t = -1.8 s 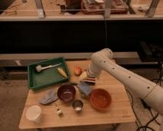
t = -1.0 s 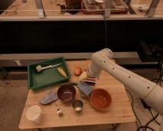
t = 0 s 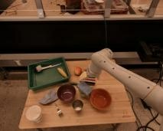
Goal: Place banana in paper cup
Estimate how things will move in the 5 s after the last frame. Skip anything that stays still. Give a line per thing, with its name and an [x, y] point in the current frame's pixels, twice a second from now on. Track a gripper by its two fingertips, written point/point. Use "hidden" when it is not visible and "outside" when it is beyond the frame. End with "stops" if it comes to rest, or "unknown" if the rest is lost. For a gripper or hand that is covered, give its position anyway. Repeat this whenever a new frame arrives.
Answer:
yellow banana: [62, 72] [62, 72] [62, 72] [62, 72] [62, 72] [62, 72] [60, 73] [58, 74] stops
green plastic tray: [49, 74] [49, 74] [49, 74] [49, 74] [49, 74] [49, 74] [46, 74] [43, 75] stops
white dish brush: [47, 67] [47, 67] [47, 67] [47, 67] [47, 67] [47, 67] [45, 68] [43, 69] stops
robot's right gripper: [96, 79]/[80, 81] [94, 77]/[79, 79] [81, 68]/[66, 73] [65, 61]/[51, 69] [63, 64]/[50, 71] [65, 67]/[53, 74] [65, 68]/[53, 75] [67, 64]/[53, 71] [63, 66]/[49, 72] [59, 69]/[46, 77] [57, 72]/[44, 81]

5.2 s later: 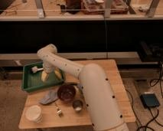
yellow banana: [58, 74] [58, 74] [58, 74] [58, 75] [55, 78] [54, 78] [51, 76] [48, 77] [37, 84] [32, 87] [30, 92]
robot's right gripper: [57, 72]/[45, 81] [58, 72]/[46, 81] [60, 70]/[48, 79] [58, 74]/[50, 80] [54, 77]/[52, 78] [52, 75]/[51, 75] [49, 72]/[48, 73] [48, 72]/[47, 73] [35, 79]/[35, 80] [30, 83]/[29, 84] [27, 86]/[26, 87]

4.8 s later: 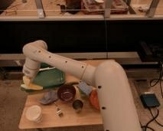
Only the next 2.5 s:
yellow banana: [32, 87] [27, 99] [28, 103] [28, 107] [29, 111] [31, 110]
robot's right gripper: [29, 84]/[29, 84] [24, 95]/[23, 96] [22, 114]/[21, 115] [24, 114]/[22, 118] [27, 102]/[19, 118] [28, 100]/[19, 120]

